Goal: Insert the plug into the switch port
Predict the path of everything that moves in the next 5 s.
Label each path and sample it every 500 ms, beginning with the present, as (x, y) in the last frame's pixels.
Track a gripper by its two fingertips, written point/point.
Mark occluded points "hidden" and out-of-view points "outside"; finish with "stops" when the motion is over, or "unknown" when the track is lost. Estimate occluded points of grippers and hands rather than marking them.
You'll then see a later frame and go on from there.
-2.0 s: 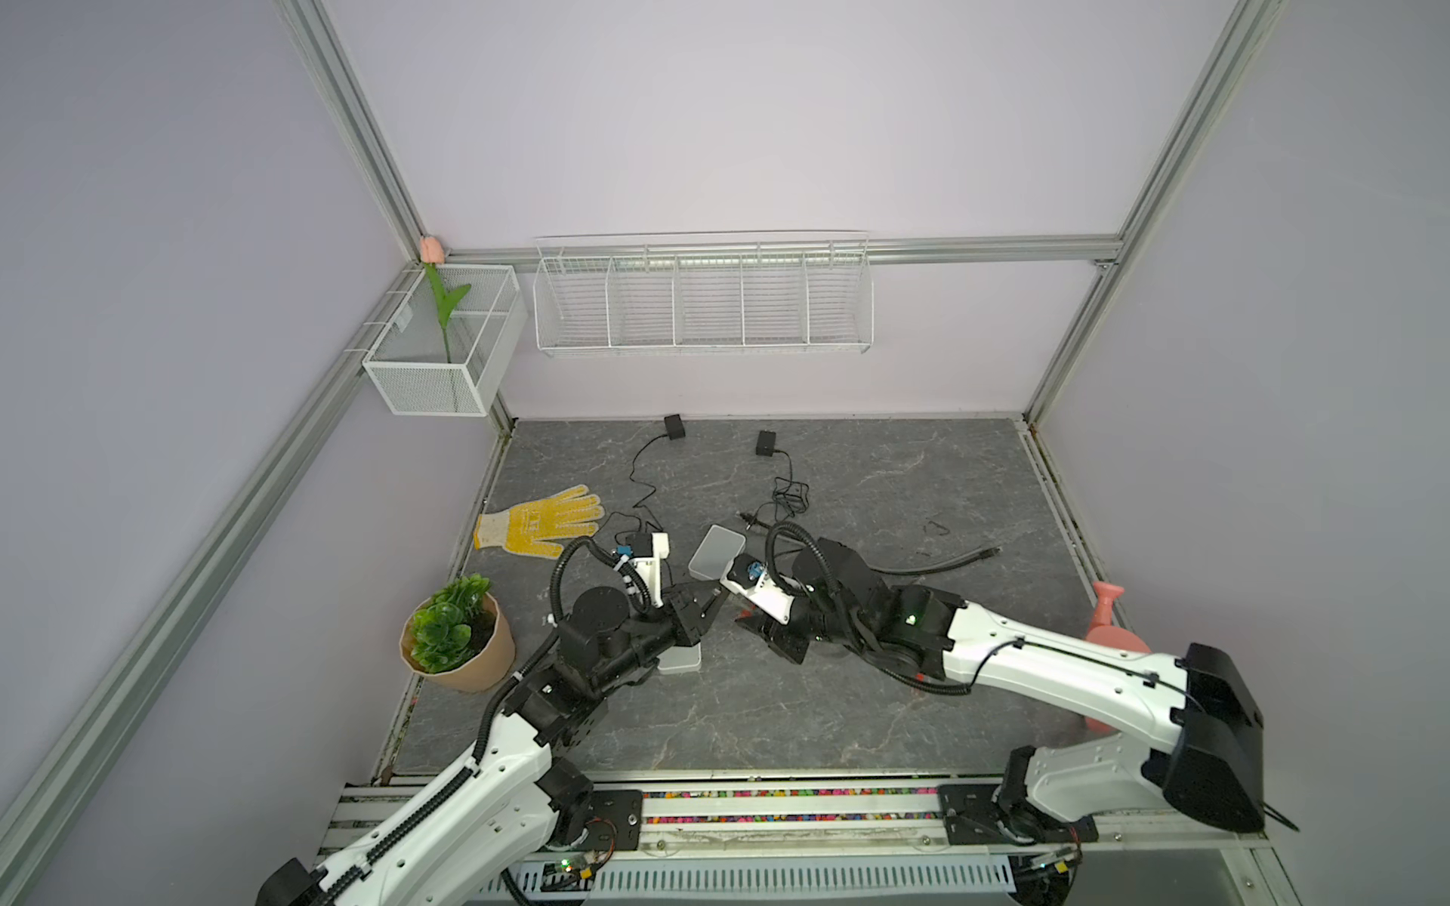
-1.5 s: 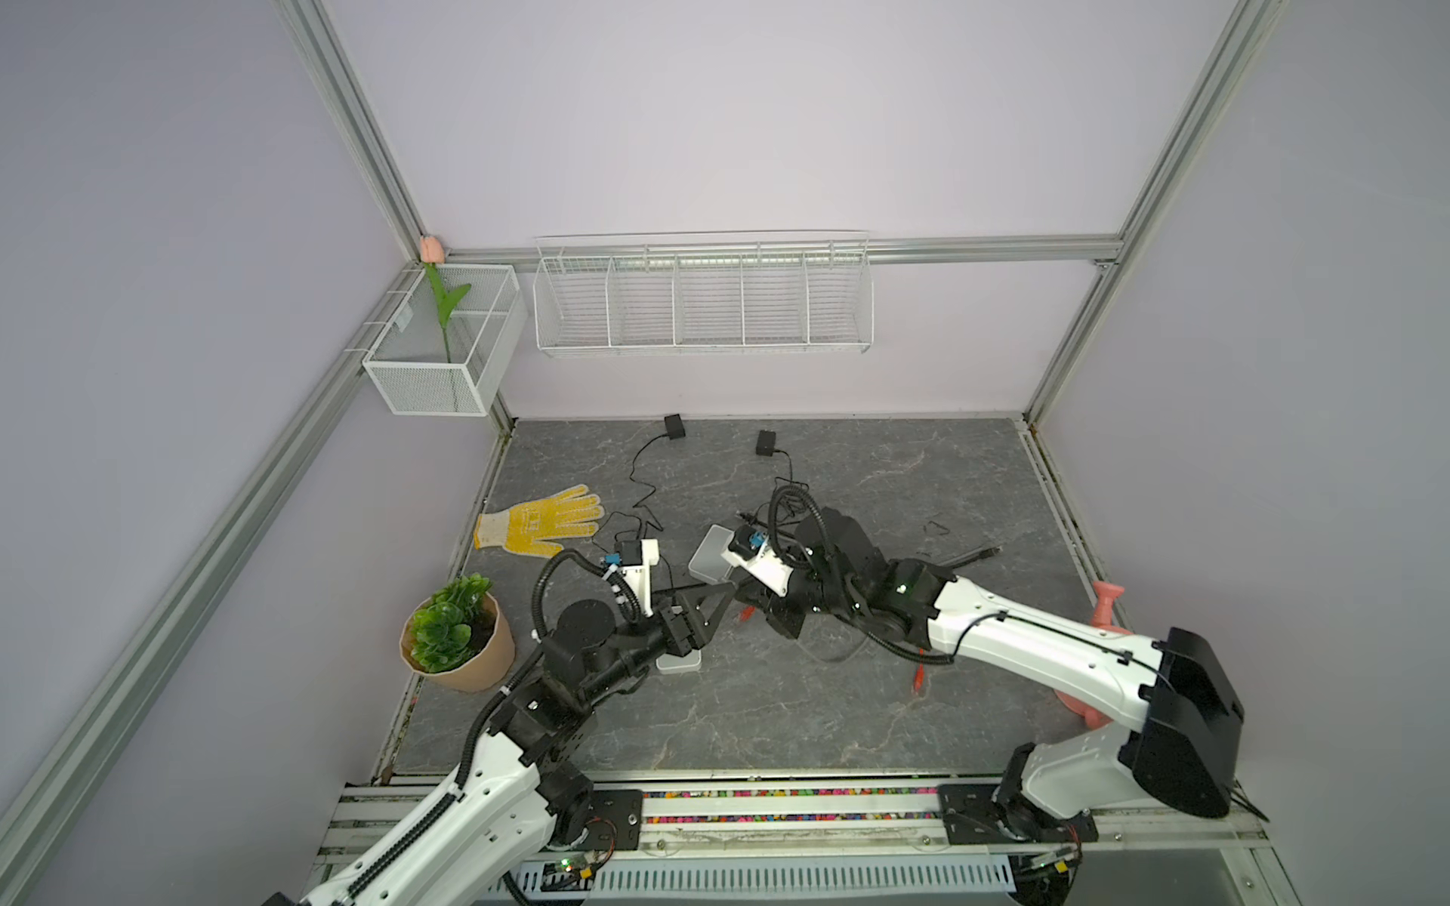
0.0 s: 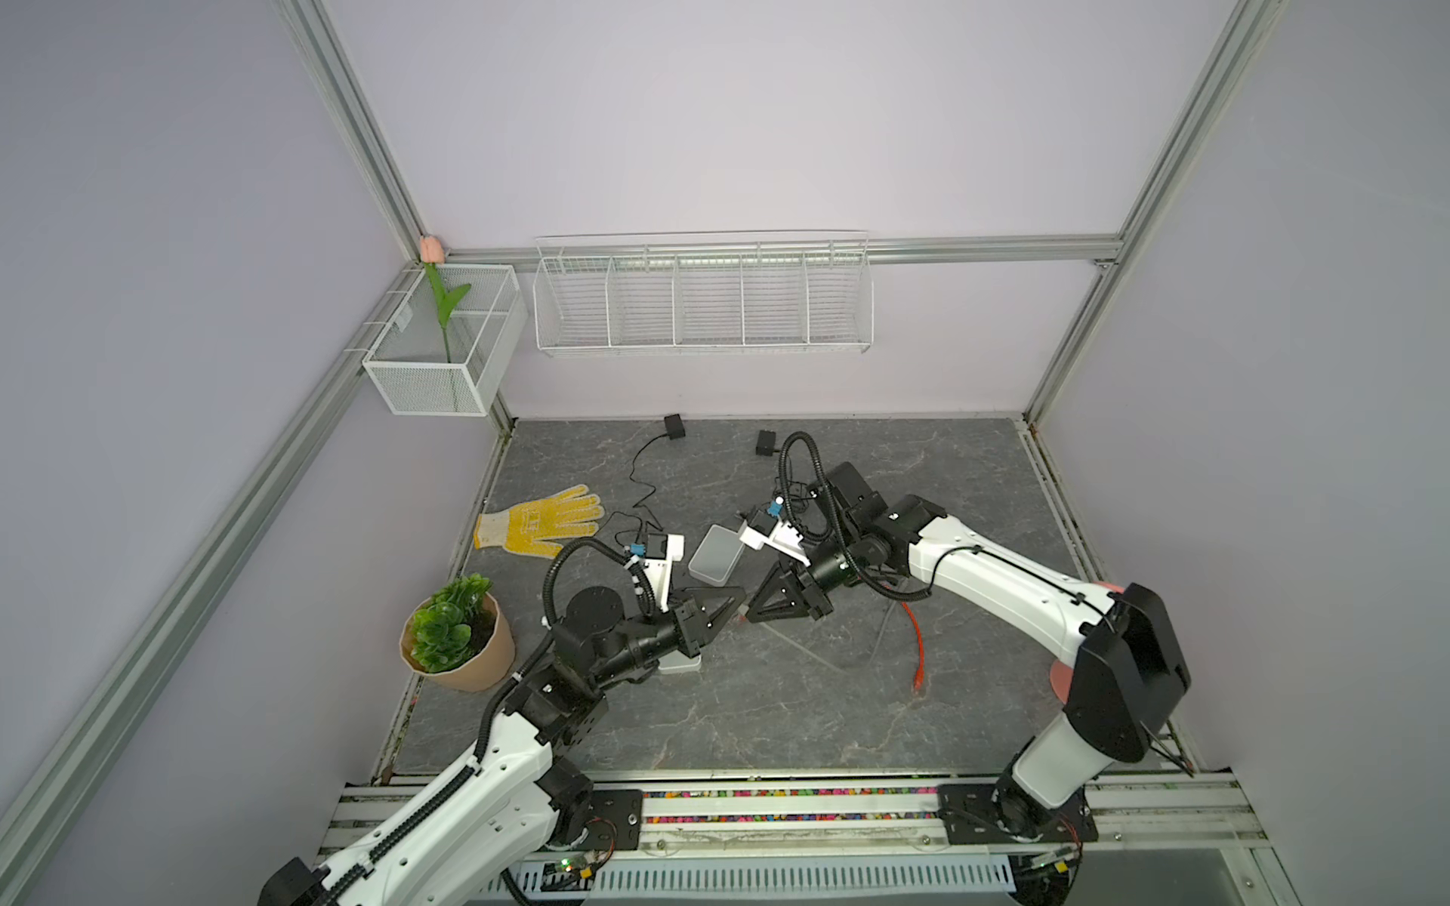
left gripper: (741, 593)/(741, 600) (727, 598)/(729, 605) (720, 598)/(722, 603) (715, 597)/(717, 601) (705, 598)/(707, 605) (688, 611)/(692, 628) (678, 624)/(682, 645) (667, 623)/(667, 645) stops
right gripper: (748, 618)/(752, 609) (750, 623)/(757, 600) (741, 618)/(751, 602) (732, 615)/(742, 604) (730, 618)/(738, 610) (730, 638)/(737, 631) (724, 653)/(730, 646) (714, 659)/(718, 652) (708, 663)/(712, 656) stops

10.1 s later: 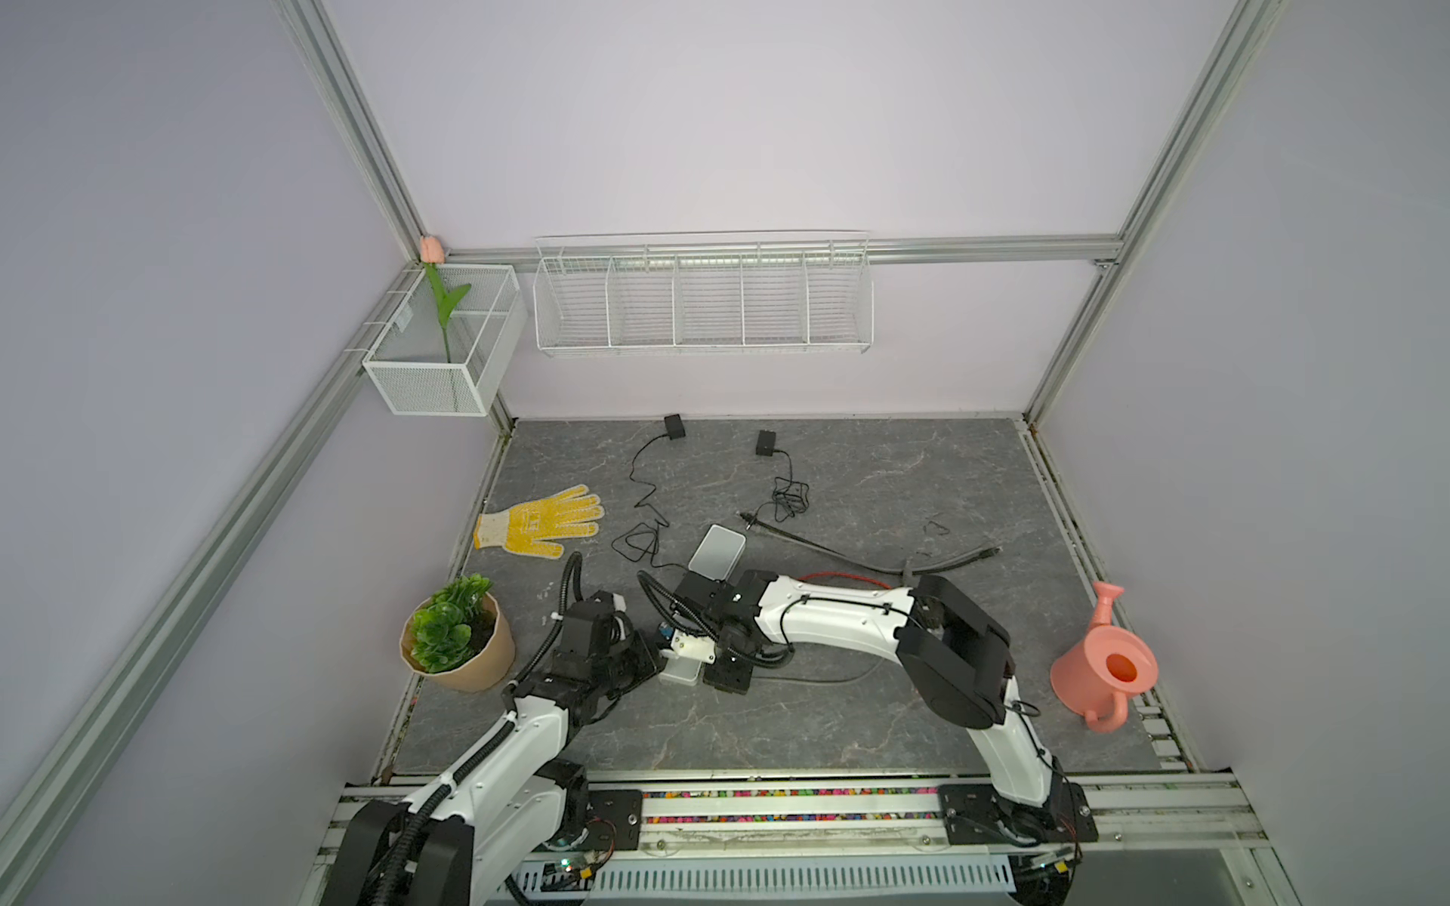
right gripper: (702, 679)/(707, 673) (699, 679)/(704, 673) (696, 678)/(701, 671) (692, 674)/(698, 666) (701, 659)/(709, 648) (724, 623)/(737, 614) (734, 611)/(748, 605) (735, 614)/(749, 612) (736, 618)/(750, 619) (736, 623)/(751, 627) (727, 631)/(742, 635)

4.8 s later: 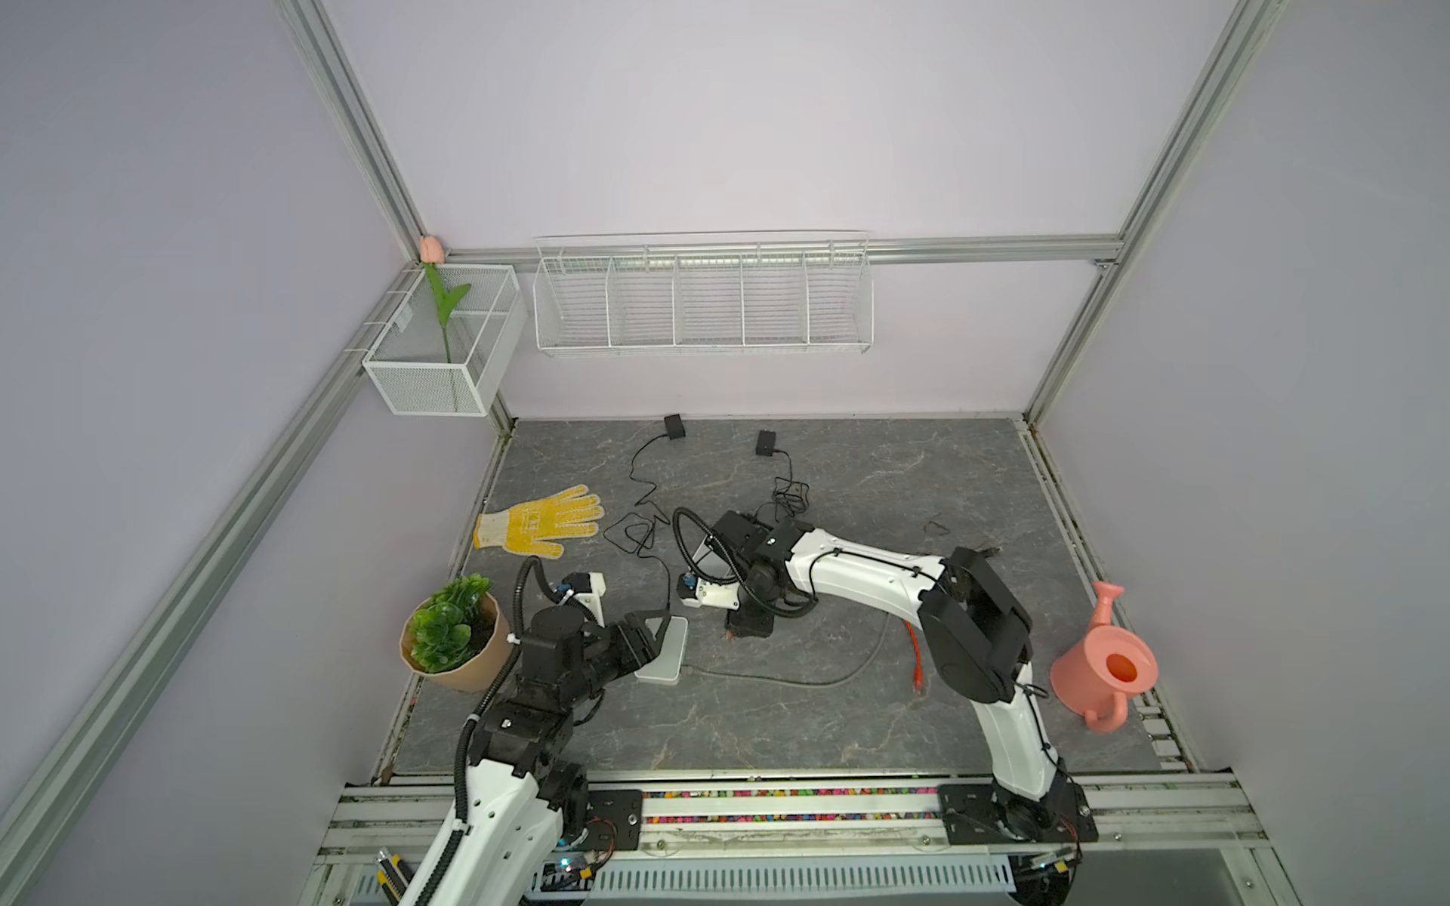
grey ethernet cable: (820, 679) (820, 679) (823, 688) (823, 724) stops
red ethernet cable: (856, 589) (856, 589) (866, 612) (877, 659) (869, 653) (847, 616) (836, 612) (830, 638) (823, 649) stops
left gripper: (657, 623)/(652, 652) (657, 625)/(652, 654) (657, 623)/(652, 653) (662, 621)/(656, 647) (664, 608)/(658, 637) (666, 595)/(660, 627) (689, 579)/(678, 614) (712, 567)/(704, 600) (718, 571)/(715, 598) (718, 581)/(716, 600) (718, 586)/(716, 601)
right gripper: (729, 630)/(745, 634) (724, 633)/(736, 636) (723, 634)/(732, 635) (723, 636)/(732, 634) (725, 603)/(734, 599) (735, 548)/(743, 542) (768, 569)/(774, 562) (769, 619)/(776, 612) (756, 636)/(763, 629) stops

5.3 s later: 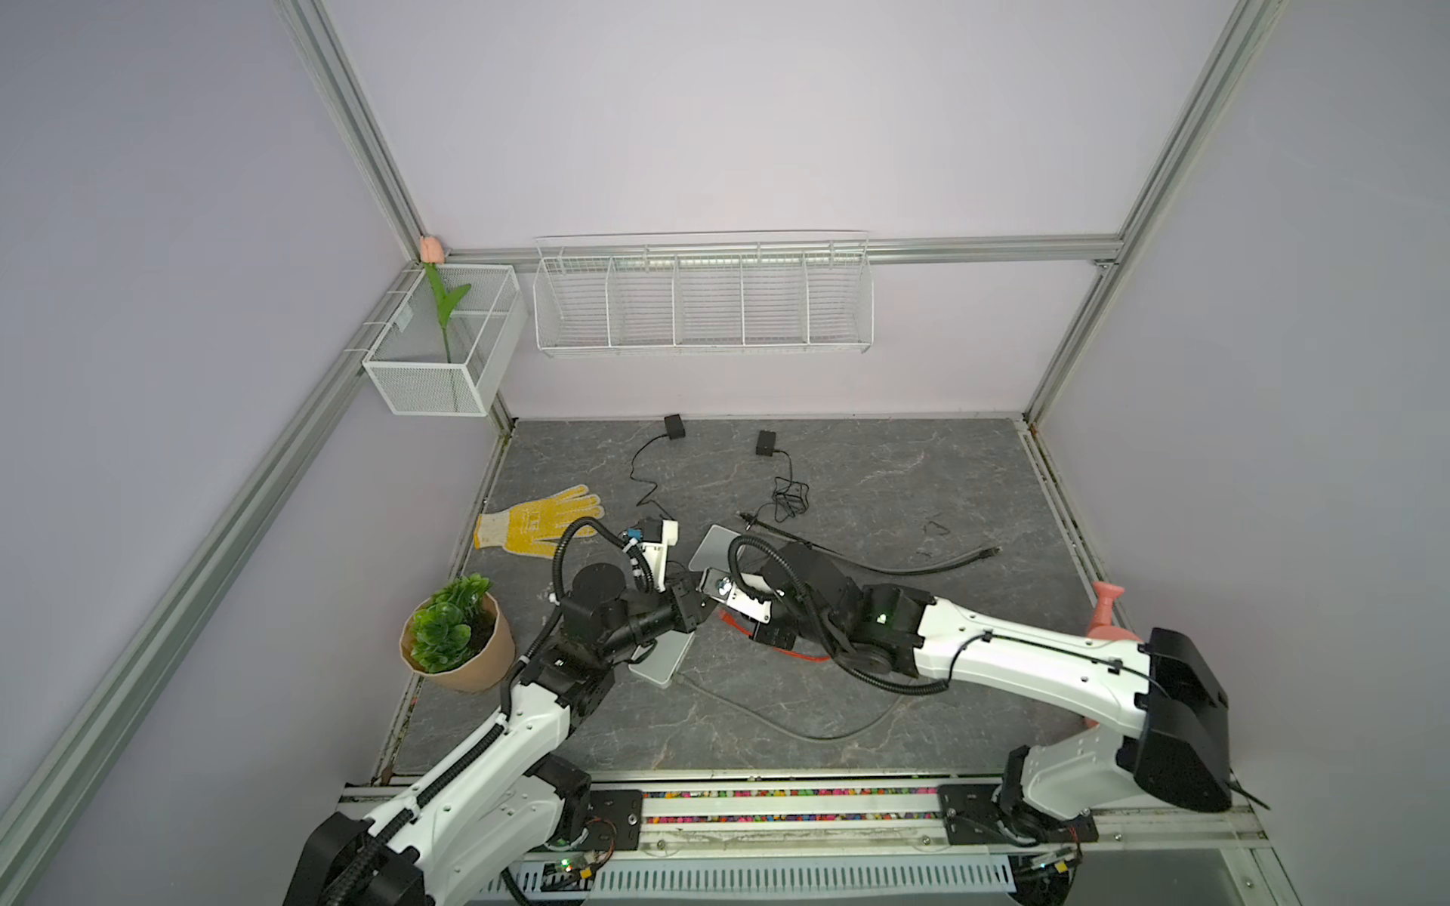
grey ethernet cable: (822, 734) (822, 734) (822, 734) (822, 734) (823, 734) (824, 732) (825, 715) (825, 684) (825, 684) (829, 689) (827, 704)
red ethernet cable: (822, 650) (825, 655) (843, 671) stops
left gripper: (718, 589)/(716, 602) (718, 593)/(716, 607) (675, 602)/(675, 625) (661, 614)/(659, 638) (657, 628)/(652, 650) stops
right gripper: (750, 639)/(757, 632) (750, 643)/(757, 636) (725, 674)/(730, 667) (710, 682)/(715, 675) (704, 681)/(709, 674) (699, 675)/(703, 668) (694, 666)/(698, 659) stops

